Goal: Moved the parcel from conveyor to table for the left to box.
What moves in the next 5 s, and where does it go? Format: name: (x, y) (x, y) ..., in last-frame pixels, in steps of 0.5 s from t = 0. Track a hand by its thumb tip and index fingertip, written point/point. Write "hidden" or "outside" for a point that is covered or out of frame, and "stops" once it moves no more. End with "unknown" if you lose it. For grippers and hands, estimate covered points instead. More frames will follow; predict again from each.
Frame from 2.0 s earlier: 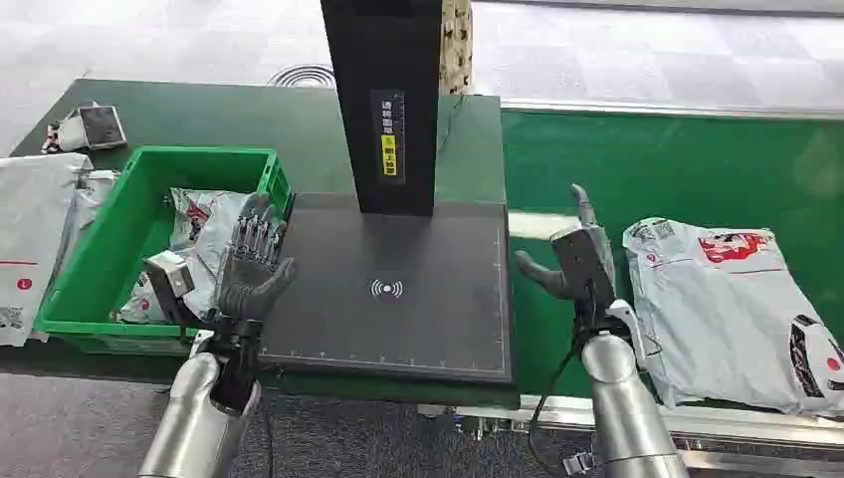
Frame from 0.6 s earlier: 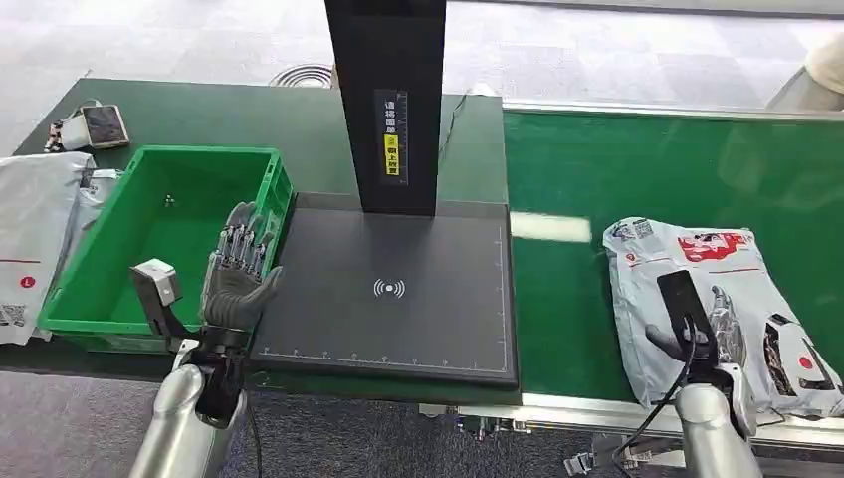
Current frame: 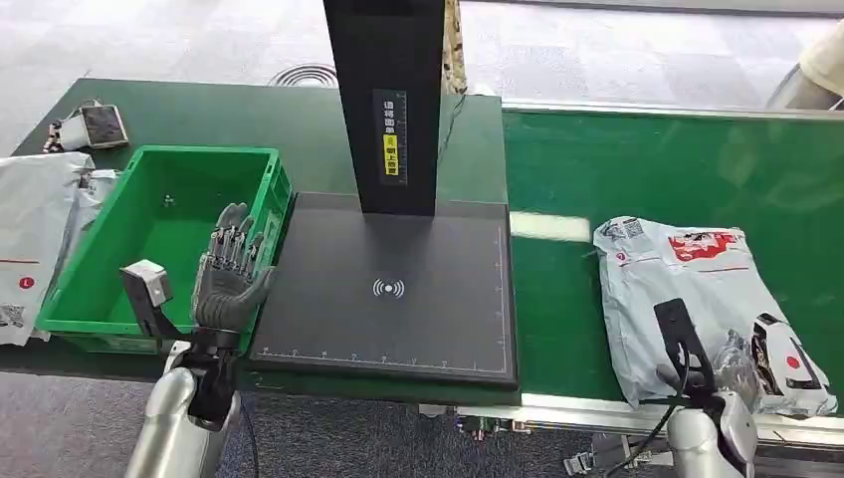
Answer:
grey parcel with red and black print: (705, 316) (696, 316) (689, 317) (682, 318) (677, 318) (672, 316) (656, 304) (600, 268) (543, 232) (408, 258) (357, 292)
plain grey parcel: hidden hidden hidden hidden hidden (826, 90) hidden hidden (836, 255) (836, 257) (834, 261)
black handheld device: hidden hidden hidden hidden hidden (803, 17) (837, 49) hidden hidden hidden (826, 65)
left robot hand: (272, 268)/(260, 235) (266, 267)/(253, 227) (270, 265)/(258, 225) (274, 263)/(262, 223) (276, 264)/(265, 224) (276, 269)/(265, 230) (268, 268)/(256, 230) (252, 255)/(232, 220) (235, 243)/(208, 209) (232, 231)/(203, 197) (238, 220)/(209, 192)
right robot hand: (659, 370)/(724, 337) (669, 271)/(716, 210) (657, 299)/(691, 237) (645, 328)/(665, 265) (640, 342)/(650, 283) (648, 327)/(658, 285) (642, 310)/(651, 273) (595, 275)/(604, 239) (549, 241)/(557, 205) (426, 263)/(419, 227) (370, 295)/(353, 264)

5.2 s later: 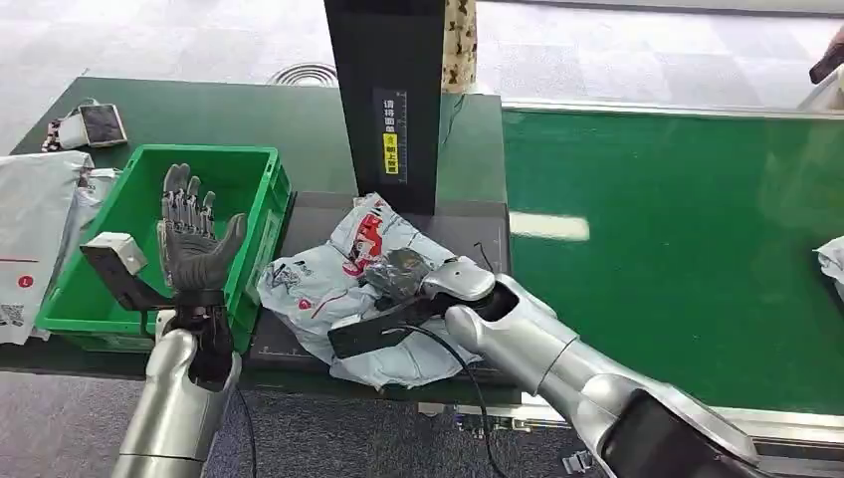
grey parcel with red and black print: (373, 297) (419, 275) (407, 282) (386, 297) (389, 306) (397, 307) (408, 309) (410, 309) (411, 309) (378, 235) (286, 198)
plain grey parcel: (832, 263) (829, 268) (825, 271) (822, 274) (819, 278) (817, 282) (814, 285) (811, 288) (808, 290) (806, 293) (813, 289)
black handheld device: (826, 65) (800, 74) (792, 80) (790, 77) (791, 79) (790, 79) (791, 80) (791, 76) (795, 59) (802, 40) (796, 48)
left robot hand: (240, 217)/(211, 193) (244, 222)/(210, 202) (256, 234)/(220, 205) (270, 245)/(230, 206) (291, 254)/(252, 207) (342, 282)/(329, 234) (389, 306)/(418, 271) (396, 305)/(425, 275) (396, 305)/(426, 276) (361, 256)/(343, 214) (282, 224)/(249, 190)
right robot hand: (378, 301)/(363, 272) (404, 279)/(397, 251) (416, 257)/(408, 201) (447, 206)/(439, 143) (503, 190)/(484, 122) (567, 197)/(553, 125) (630, 198)/(630, 139) (639, 198)/(642, 138) (642, 197)/(645, 137) (665, 215)/(674, 151) (674, 219)/(681, 154)
human hand on the right: (831, 48)/(835, 63) (796, 67)/(810, 71) (786, 74)/(803, 76) (785, 71)/(802, 75) (785, 73)/(803, 76) (785, 72)/(803, 75) (785, 73)/(803, 76) (787, 69)/(804, 73) (794, 51)/(808, 57) (806, 29)/(816, 38) (798, 39)/(810, 46)

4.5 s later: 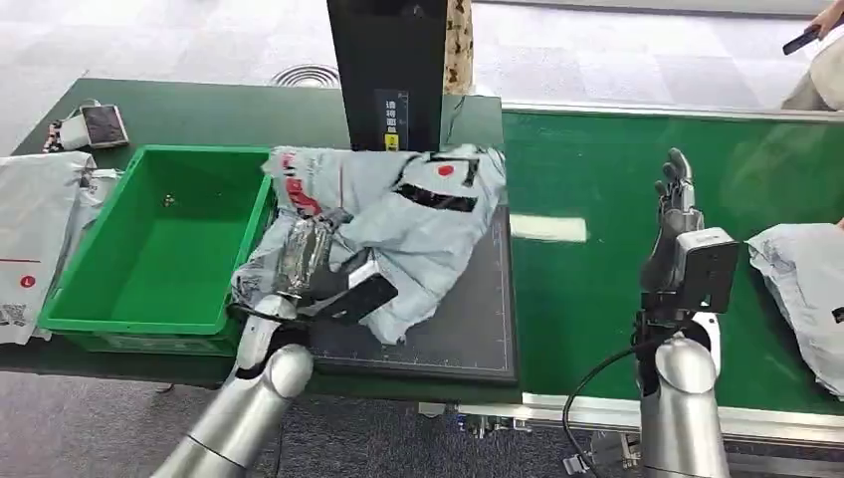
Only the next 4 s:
grey parcel with red and black print: (378, 235) (286, 198) (193, 161) (146, 162) (167, 222) (164, 224) (168, 223) (173, 219) (175, 218)
plain grey parcel: (806, 293) (813, 289) (821, 285) (824, 285) (820, 290) (818, 297) (814, 303) (811, 307) (810, 309)
black handheld device: (802, 40) (796, 48) (791, 57) (793, 65) (808, 74) (822, 71) stops
left robot hand: (361, 256)/(343, 214) (282, 224)/(249, 190) (202, 192)/(155, 165) (166, 186)/(120, 161) (196, 218)/(174, 186) (189, 218)/(165, 186) (183, 205)/(140, 163) (197, 188)/(127, 136) (223, 181)/(136, 121)
right robot hand: (665, 215)/(674, 151) (674, 219)/(681, 154) (683, 222)/(688, 157) (680, 215)/(683, 150) (658, 193)/(659, 129) (628, 185)/(628, 121) (623, 183)/(624, 124) (628, 187)/(630, 129) (637, 197)/(640, 137)
human hand on the left: outside outside outside outside outside (320, 16)/(302, 5) (200, 63)/(182, 80) (210, 114)/(172, 125) (231, 132)/(183, 143)
human hand on the right: (806, 29)/(816, 38) (798, 39)/(810, 46) (791, 48)/(804, 55) (792, 57)/(806, 62) (806, 63)/(822, 70) (822, 61)/(832, 67) stops

